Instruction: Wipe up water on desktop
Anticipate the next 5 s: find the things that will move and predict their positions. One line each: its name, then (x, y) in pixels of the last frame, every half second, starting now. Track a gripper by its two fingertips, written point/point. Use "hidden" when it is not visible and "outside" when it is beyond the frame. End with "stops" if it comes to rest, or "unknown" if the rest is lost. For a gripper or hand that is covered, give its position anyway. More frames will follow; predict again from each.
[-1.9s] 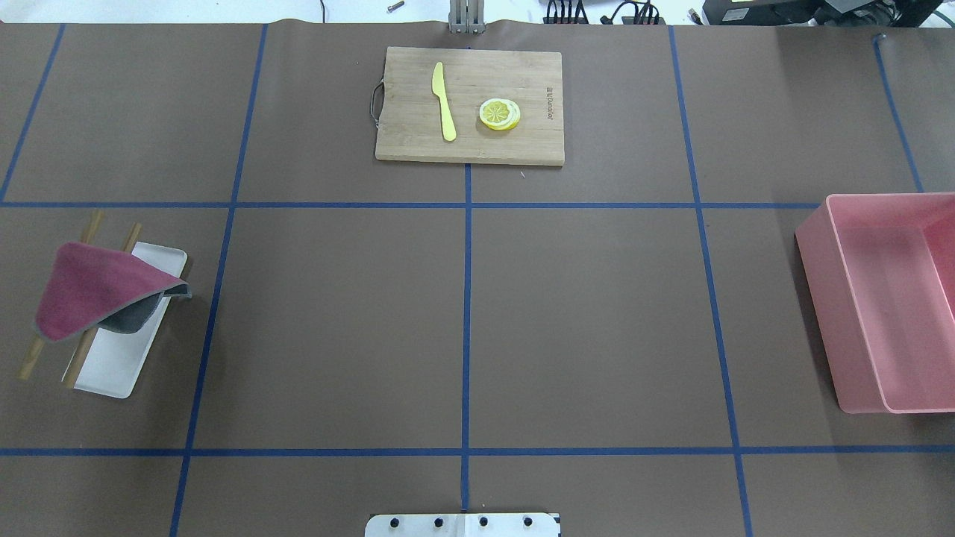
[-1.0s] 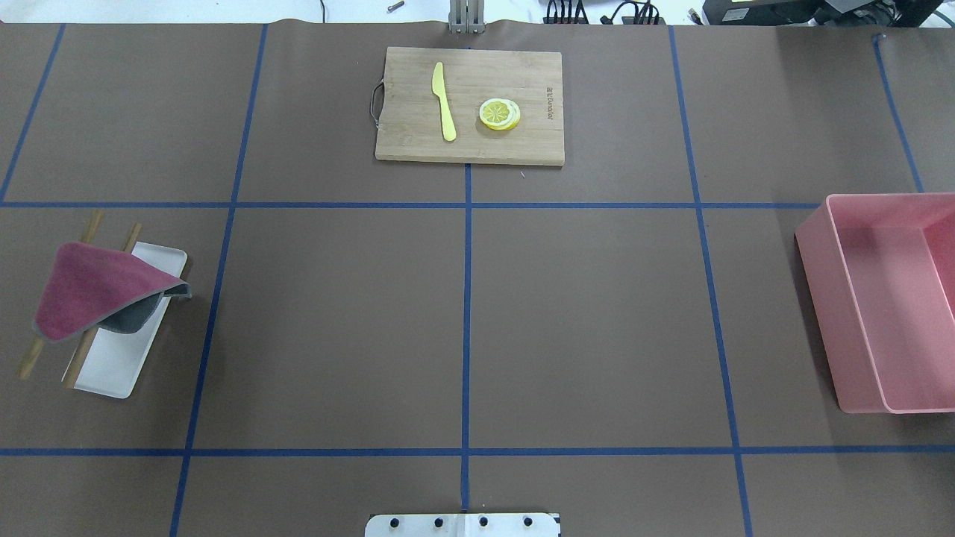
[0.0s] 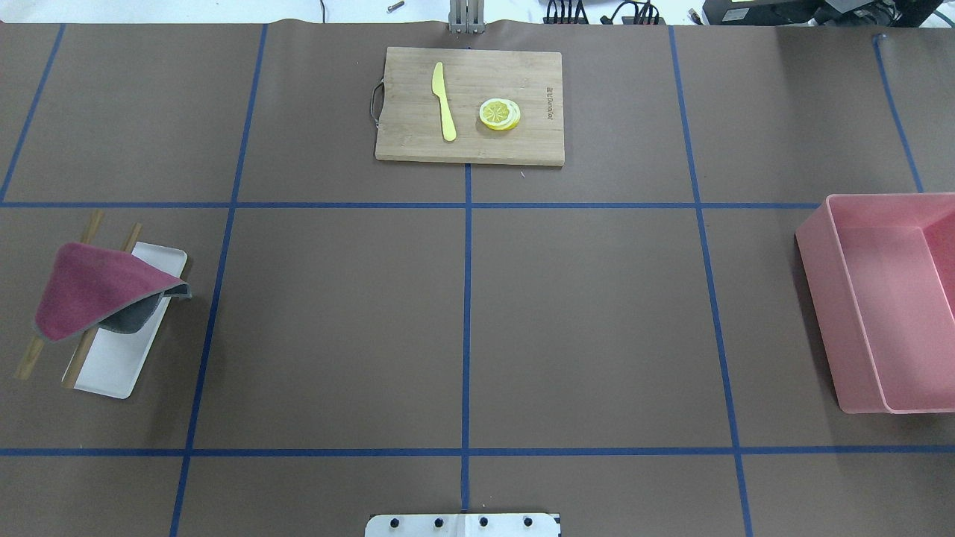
pink and grey cloth: (104, 289) (104, 289) (104, 289) (100, 283) (94, 274) (88, 266) (107, 224) (182, 194) (309, 202) (388, 223) (401, 227)
robot's left gripper: outside outside/(6, 210) (29, 255)/(68, 264) (57, 266)/(73, 270) (63, 265)/(67, 266) (50, 246)/(52, 247) (74, 198)/(76, 198) (147, 154)/(148, 152) (292, 171)/(294, 168) (372, 189)/(374, 186) (383, 190)/(385, 187)
robot's right gripper: outside (903, 206)/outside (889, 209)/outside (889, 207)/outside (889, 207)/outside (885, 202)/(954, 201) (788, 183)/(855, 174) (577, 210)/(640, 183) (477, 242)/(543, 207) (439, 230)/(504, 198) (437, 244)/(499, 212)

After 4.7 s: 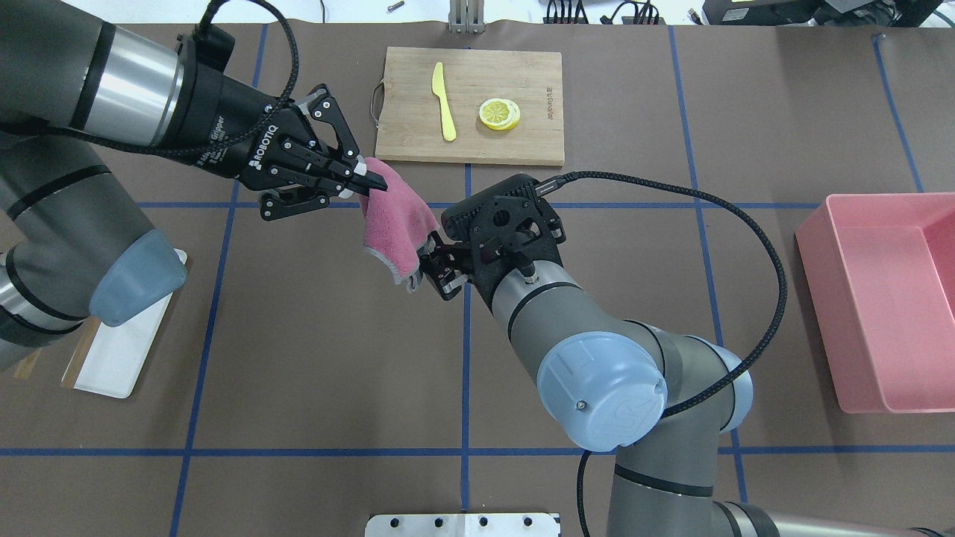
pink and grey cloth: (398, 225) (403, 228) (407, 233) (410, 245) (414, 257) (418, 261) (461, 258) (536, 253) (608, 259) (650, 282) (701, 296)
robot's left gripper: (381, 189)/(383, 186) (383, 191)/(385, 188) (388, 198)/(390, 195) (400, 219)/(402, 216) (402, 229)/(404, 226) (372, 228)/(393, 203) (257, 179)/(299, 136) (101, 140)/(147, 123) outside outside outside
robot's right gripper: (437, 235)/(502, 203) (434, 254)/(493, 222) (421, 262)/(480, 229) (416, 251)/(468, 221) (429, 243)/(456, 226) (449, 240)/(452, 238) (477, 217)/(480, 216) (569, 218)/(571, 217) (646, 260)/(649, 259) (684, 290)/(687, 290) (748, 303)/(751, 303)

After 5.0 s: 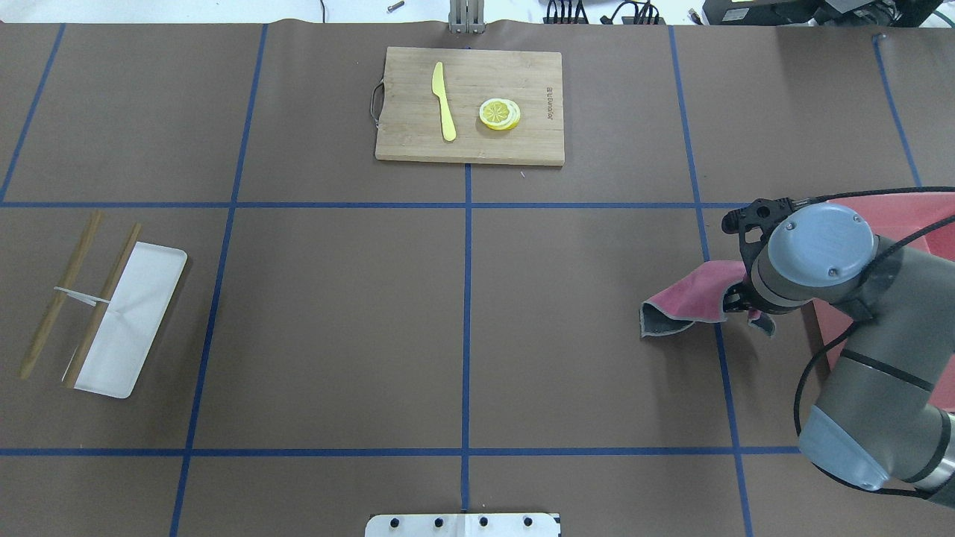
pink and grey cloth: (704, 297) (600, 290) (499, 295) (552, 304) (677, 317) (640, 323) (514, 326) (517, 327) (649, 332) (770, 266) (907, 269)
robot's right gripper: (747, 302)/(750, 302) (624, 285)/(627, 285) (483, 295)/(486, 296) (573, 323)/(576, 323) (754, 339)/(757, 339) (678, 336)/(681, 335) (524, 343)/(527, 344) (533, 341)/(536, 341) (688, 351)/(692, 350) (795, 283)/(798, 283) outside

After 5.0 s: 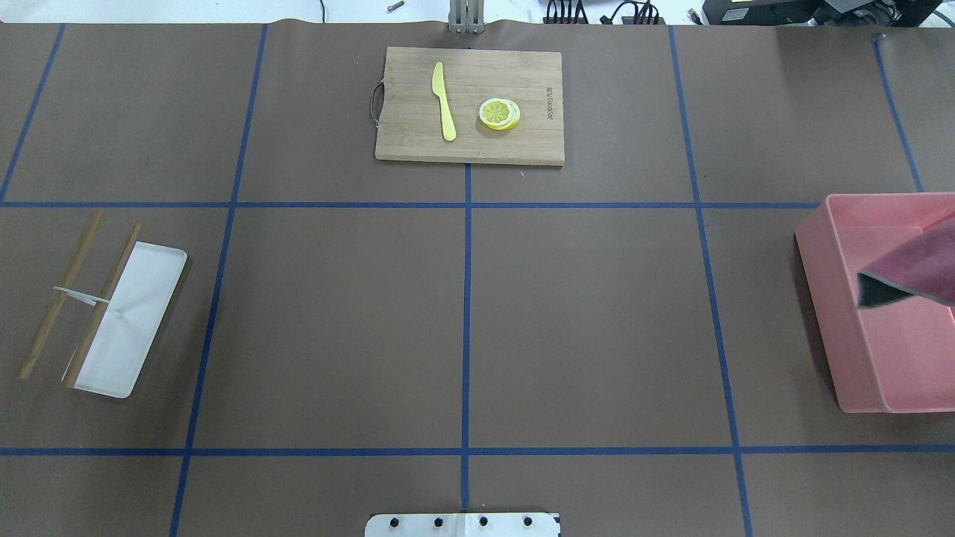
pink and grey cloth: (916, 270) (940, 317) (938, 325) (916, 332) stops

